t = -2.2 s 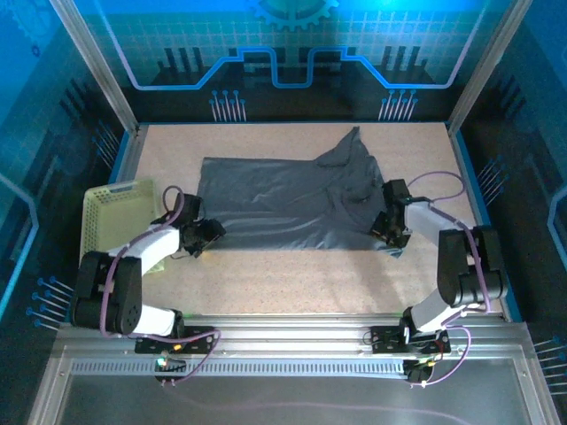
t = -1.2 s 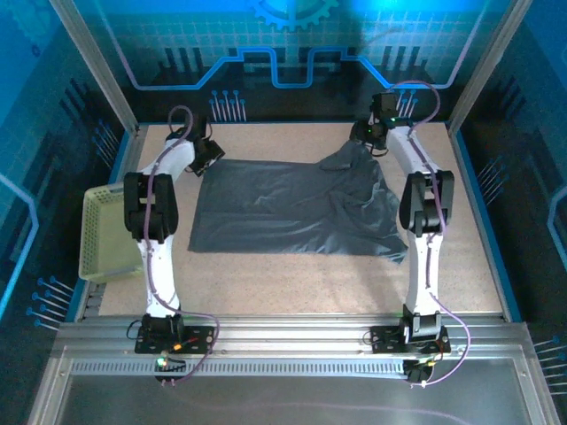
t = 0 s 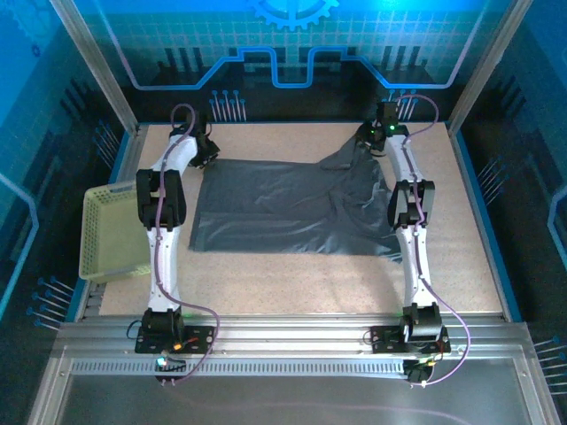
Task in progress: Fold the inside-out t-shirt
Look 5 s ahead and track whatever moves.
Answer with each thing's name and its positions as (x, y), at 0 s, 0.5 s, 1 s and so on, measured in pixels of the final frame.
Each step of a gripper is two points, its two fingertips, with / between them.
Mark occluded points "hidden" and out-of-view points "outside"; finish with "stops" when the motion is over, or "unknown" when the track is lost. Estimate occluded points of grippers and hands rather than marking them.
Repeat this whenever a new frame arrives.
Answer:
gray t-shirt: (299, 205) (300, 204) (301, 202) (301, 206) (303, 212) (300, 220) (299, 224) stops
robot's left gripper: (204, 162)/(210, 158) (206, 161)/(206, 160) (204, 158)/(204, 158) (200, 168)/(201, 168) (191, 177)/(192, 177) (192, 212)/(192, 212) (190, 218)/(190, 218) (190, 237)/(195, 231) (207, 180)/(219, 171) (215, 210)/(224, 201) (200, 204)/(210, 194)
robot's right gripper: (357, 136)/(364, 140) (353, 138)/(354, 138) (365, 118)/(366, 118) (374, 136)/(374, 136) (383, 152)/(384, 153) (393, 205)/(394, 205) (398, 231)/(398, 232) (400, 241)/(407, 246) (382, 188)/(403, 198) (362, 201)/(380, 211) (374, 199)/(390, 210)

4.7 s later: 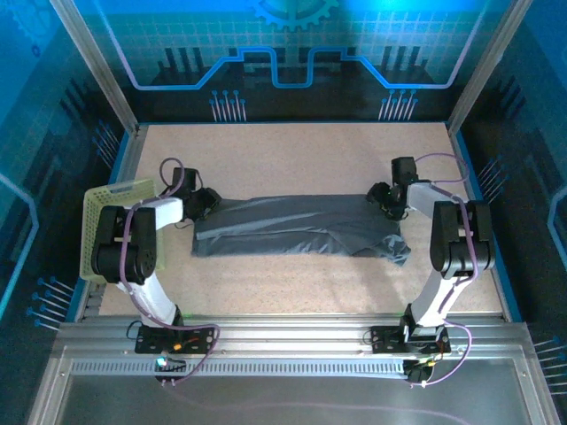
gray t-shirt: (301, 226) (304, 226) (304, 226) (302, 228) (301, 228) (301, 228) (300, 228) (309, 228) (319, 225) stops
robot's left gripper: (208, 209)/(216, 200) (214, 190)/(224, 181) (222, 221)/(233, 211) (218, 212)/(233, 201) (226, 208)/(243, 198) (225, 213)/(242, 204) (222, 216)/(239, 206) (218, 217)/(235, 207) (225, 228)/(243, 220) (233, 231)/(251, 224) (232, 230)/(250, 223)
robot's right gripper: (371, 199)/(388, 211) (364, 193)/(382, 203) (365, 220)/(383, 231) (384, 209)/(402, 222) (397, 219)/(415, 229) (386, 224)/(402, 231) (386, 226)/(388, 226) (399, 220)/(400, 221) (403, 205)/(405, 205) (403, 196)/(404, 196) (411, 205)/(412, 205)

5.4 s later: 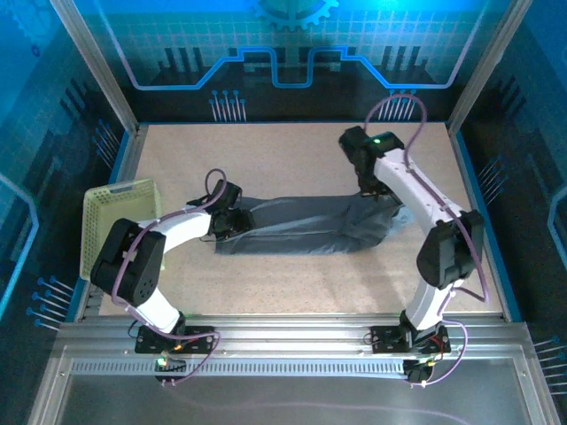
gray t-shirt: (315, 224) (295, 225) (282, 226) (276, 227) (270, 229) (266, 229) stops
robot's left gripper: (231, 232)/(249, 225) (216, 238)/(232, 229) (214, 243)/(228, 235) (215, 244)/(227, 235) (215, 244)/(227, 236) (215, 244)/(226, 236) (210, 247)/(222, 237) (199, 232)/(212, 222) (229, 207)/(247, 201) (233, 218)/(239, 216) (213, 244)/(214, 243)
robot's right gripper: (386, 190)/(388, 189) (319, 188)/(320, 188) (291, 192)/(292, 192) (259, 202)/(260, 201) (240, 207)/(241, 207) (230, 209)/(231, 209) (221, 214)/(232, 212) (246, 191)/(261, 187) (308, 205)/(327, 203) (314, 201)/(333, 200) (311, 201)/(329, 200)

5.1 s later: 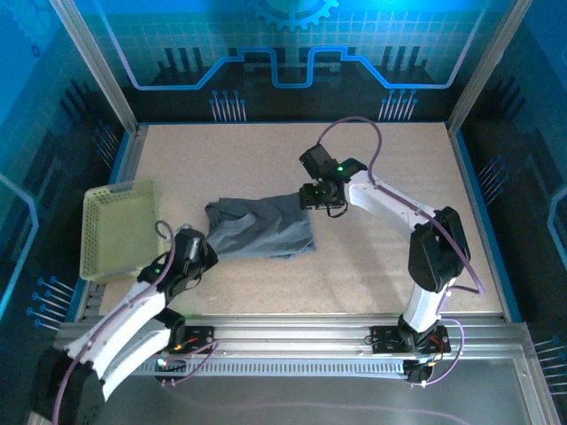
gray t-shirt: (262, 228) (261, 229) (271, 231) (294, 234) (300, 235) (300, 235) (303, 235) (307, 230) stops
robot's left gripper: (208, 253)/(211, 251) (204, 243)/(215, 235) (234, 240)/(245, 233) (269, 207)/(282, 203) (251, 206)/(268, 201) (250, 209)/(261, 203) (261, 201)/(264, 200) (273, 186)/(273, 186) (264, 196)/(270, 192) (270, 184)/(281, 180) (274, 225)/(285, 221)
robot's right gripper: (307, 203)/(325, 202) (280, 194)/(296, 192) (285, 207)/(300, 208) (330, 255)/(345, 257) (300, 186)/(315, 187) (300, 187)/(313, 186) (303, 189)/(306, 189) (320, 172)/(321, 172) (325, 185)/(328, 185) (320, 171)/(332, 171) (314, 187)/(321, 187)

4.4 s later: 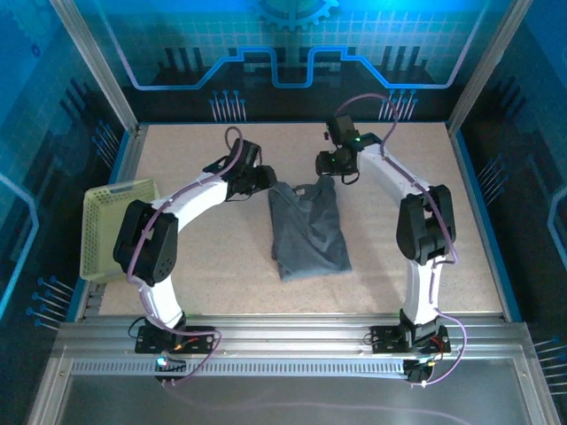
gray t-shirt: (308, 231) (308, 231) (309, 228) (309, 228) (309, 225) (309, 221) (308, 217) (304, 177) (300, 140) (307, 199) (315, 227)
robot's left gripper: (260, 184)/(272, 180) (277, 226)/(288, 222) (264, 222)/(277, 217) (265, 198)/(280, 190) (268, 201)/(280, 195) (272, 199)/(276, 197) (278, 184)/(279, 184) (273, 156)/(273, 155) (274, 114)/(274, 114) (277, 186)/(278, 186) (293, 228)/(293, 228)
robot's right gripper: (322, 169)/(335, 169) (314, 188)/(321, 189) (322, 174)/(333, 174) (325, 179)/(342, 180) (320, 190)/(336, 191) (316, 193)/(321, 194) (319, 182)/(322, 183) (325, 160)/(327, 160) (323, 122)/(325, 122) (330, 184)/(333, 184) (342, 221)/(344, 221)

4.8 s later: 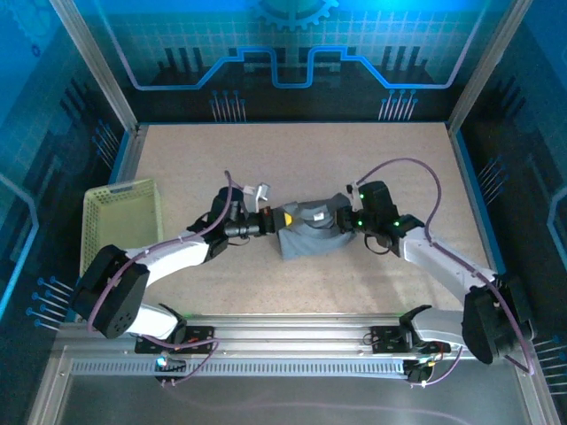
gray t-shirt: (315, 228) (315, 227) (315, 226) (315, 226) (315, 226) (315, 227) (314, 227) (317, 226) (322, 224) (327, 223) (348, 203)
robot's left gripper: (289, 219)/(290, 219) (289, 219)/(290, 219) (279, 215)/(279, 215) (258, 211)/(273, 205) (278, 235)/(291, 231) (267, 239)/(281, 234) (276, 231)/(286, 226) (279, 232)/(286, 229) (267, 232)/(279, 226) (235, 219)/(251, 212) (222, 213)/(242, 206)
robot's right gripper: (339, 214)/(342, 214) (337, 209)/(340, 209) (331, 204)/(334, 204) (334, 189)/(352, 188) (320, 215)/(336, 215) (333, 208)/(353, 211) (331, 219)/(353, 222) (325, 222)/(342, 223) (333, 219)/(349, 220) (332, 207)/(358, 204) (319, 223)/(342, 220)

